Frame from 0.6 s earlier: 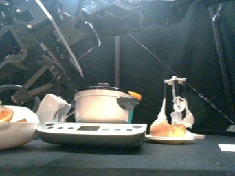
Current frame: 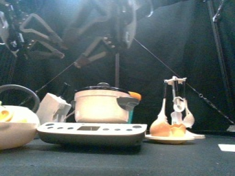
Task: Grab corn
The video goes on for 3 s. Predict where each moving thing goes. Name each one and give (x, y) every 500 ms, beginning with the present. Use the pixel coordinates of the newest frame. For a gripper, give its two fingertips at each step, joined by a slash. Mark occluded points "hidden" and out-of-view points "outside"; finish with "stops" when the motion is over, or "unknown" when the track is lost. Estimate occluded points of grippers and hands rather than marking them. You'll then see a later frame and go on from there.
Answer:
left gripper: (67, 49)/(63, 57) (80, 65)/(74, 71) (92, 81)/(85, 85) (106, 98)/(96, 100) (112, 107)/(102, 109) (114, 113)/(104, 115) (116, 119)/(105, 121)
right gripper: (76, 65)/(64, 43) (112, 74)/(101, 57) (148, 82)/(139, 71) (166, 88)/(159, 79) (169, 92)/(162, 84) (169, 94)/(162, 87) (170, 97)/(162, 89)

